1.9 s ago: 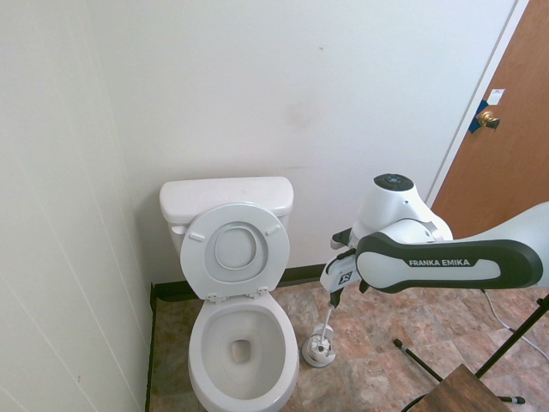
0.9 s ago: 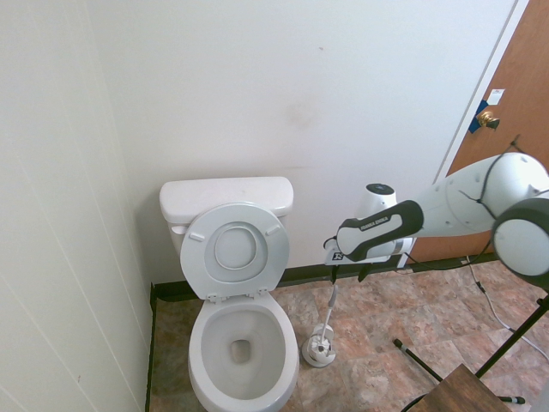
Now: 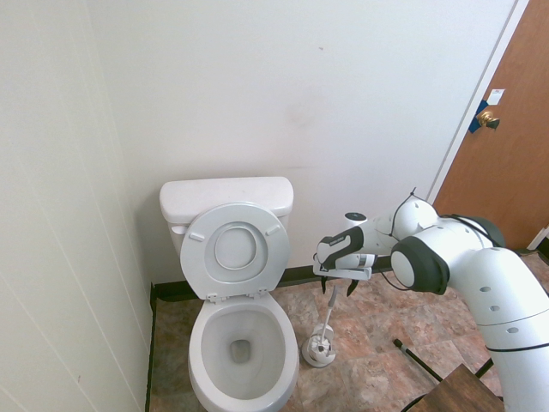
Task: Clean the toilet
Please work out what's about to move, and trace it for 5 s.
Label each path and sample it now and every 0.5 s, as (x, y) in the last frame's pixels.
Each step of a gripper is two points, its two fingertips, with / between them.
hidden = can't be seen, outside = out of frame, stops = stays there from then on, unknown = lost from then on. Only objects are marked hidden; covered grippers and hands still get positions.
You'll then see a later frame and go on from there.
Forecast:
white toilet brush: (326, 324) (326, 324) (326, 324) (326, 324) (327, 325) (329, 328) (332, 331) (334, 328) (334, 312) (334, 295) (318, 286)
robot gripper: (324, 294)/(347, 296) (319, 296)/(341, 299) (322, 297)/(339, 300) (325, 299)/(337, 301) (329, 301)/(337, 303) (333, 307)/(341, 308) (338, 313)/(345, 313) (341, 311)/(348, 310) (341, 292)/(348, 291) (341, 273)/(348, 271) (325, 261)/(333, 259)

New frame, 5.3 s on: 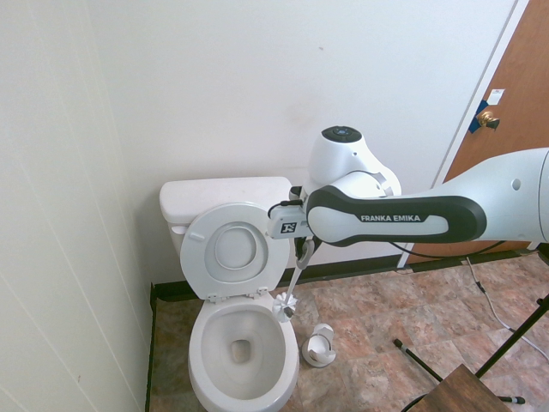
white toilet brush: (291, 286) (260, 302) (232, 317) (230, 321) (229, 322) (226, 327) (224, 336) (231, 343) (245, 336) (248, 329) (227, 324)
robot gripper: (299, 260)/(307, 257) (262, 278)/(270, 275) (232, 294)/(238, 292) (229, 299)/(236, 297) (230, 301)/(236, 298) (224, 306)/(231, 303) (221, 317)/(228, 314) (230, 330)/(237, 326) (250, 323)/(258, 320) (254, 315)/(261, 312) (225, 303)/(232, 301)

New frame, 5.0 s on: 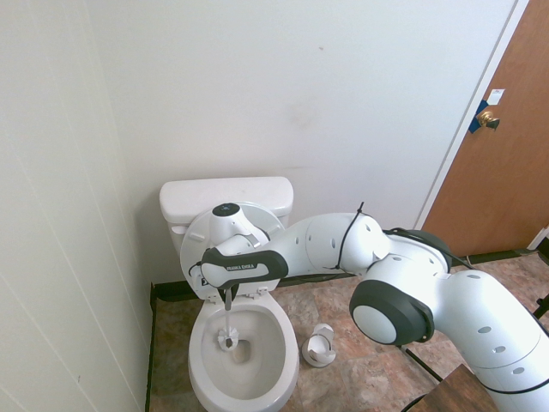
white toilet brush: (227, 324) (232, 317) (257, 302) (299, 295) (324, 305) (330, 314) (330, 320) (331, 320) (333, 317) (331, 319) (327, 321)
robot gripper: (225, 303)/(232, 301) (228, 296)/(235, 294) (254, 279)/(262, 278) (300, 272)/(308, 271) (327, 284)/(335, 283) (333, 293)/(341, 293) (333, 300)/(341, 300) (335, 297)/(343, 298) (338, 294)/(345, 295) (335, 295)/(342, 296) (332, 298)/(338, 299)

